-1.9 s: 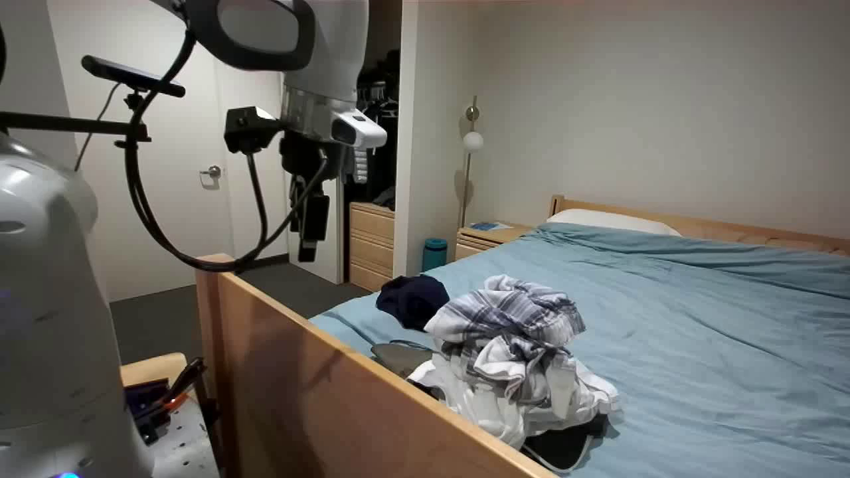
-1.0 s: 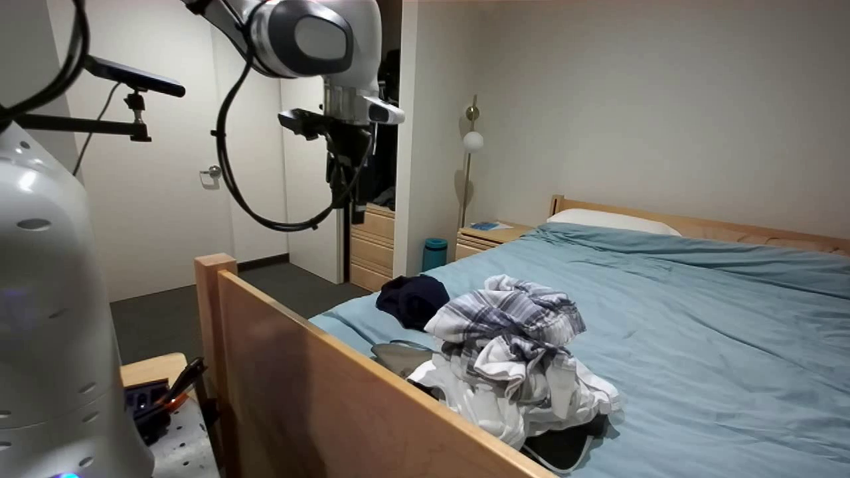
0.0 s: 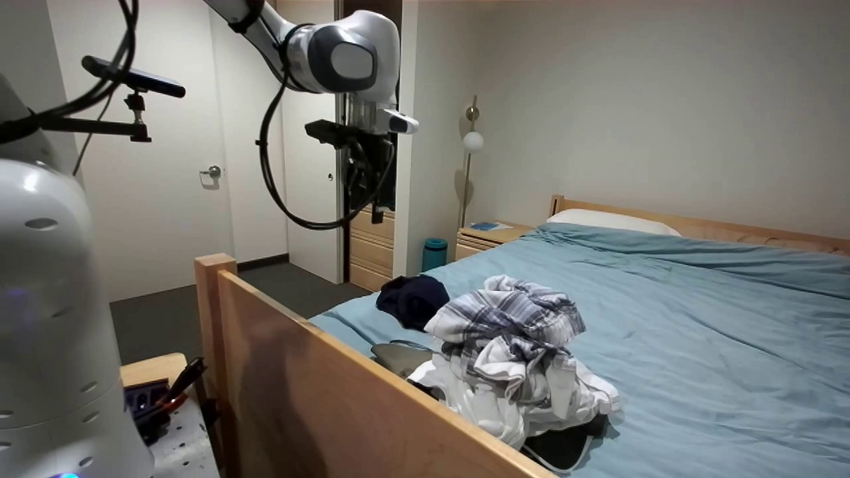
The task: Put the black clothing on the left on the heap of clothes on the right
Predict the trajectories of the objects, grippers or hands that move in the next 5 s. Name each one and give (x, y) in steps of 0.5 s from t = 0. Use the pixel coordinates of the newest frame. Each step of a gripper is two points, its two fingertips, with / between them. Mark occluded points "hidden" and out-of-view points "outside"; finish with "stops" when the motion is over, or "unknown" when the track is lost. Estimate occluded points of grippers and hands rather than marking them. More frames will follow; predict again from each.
gripper: (376, 223)/(356, 210) (404, 219)/(381, 209) (417, 232)/(393, 223) (417, 232)/(394, 223) (414, 255)/(393, 244) (414, 272)/(393, 260) (417, 277)/(394, 269) (425, 284)/(401, 279) (429, 302)/(405, 297) (432, 310)/(412, 306) (429, 307)/(419, 305)

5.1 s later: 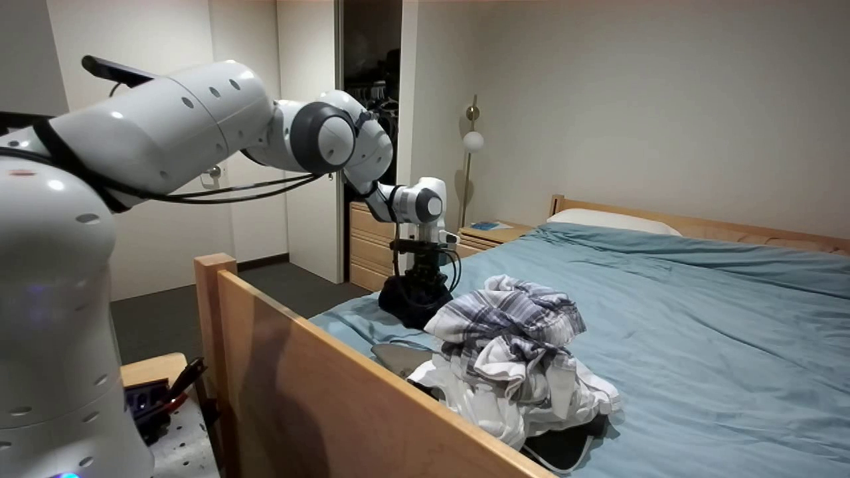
black clothing: (416, 301) (421, 300) (437, 296) (455, 272) (454, 230) (455, 196) (465, 206) (475, 217) (527, 222) (531, 270) (541, 323)
gripper: (427, 306)/(421, 305) (430, 302)/(427, 301) (449, 293)/(446, 291) (454, 255)/(451, 253) (452, 206)/(449, 205) (456, 166)/(455, 165) (464, 193)/(463, 191) (473, 193)/(472, 191) (524, 198)/(525, 196) (530, 251)/(532, 249) (548, 314)/(551, 312)

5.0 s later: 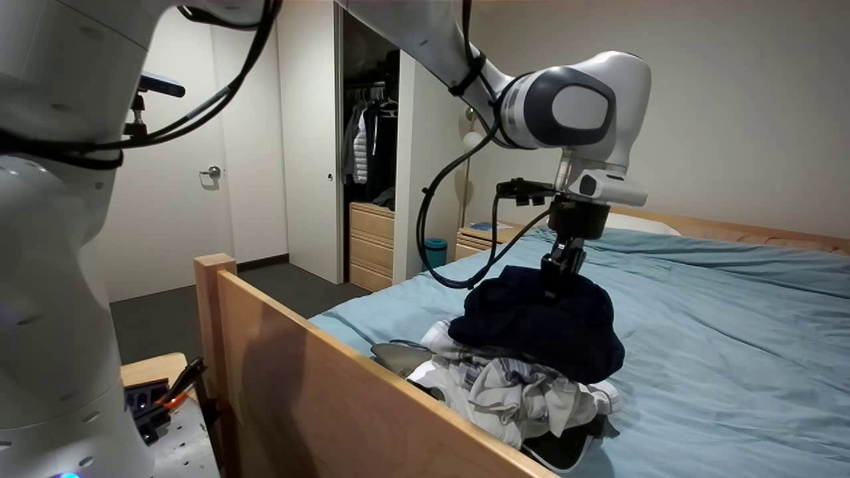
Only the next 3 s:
black clothing: (541, 323) (518, 328) stops
gripper: (548, 314)/(551, 312) (515, 328)/(516, 326) (511, 331)/(513, 326) (532, 308)/(534, 292) (531, 247)/(522, 230) (486, 196)/(467, 193) (475, 182)/(449, 185)

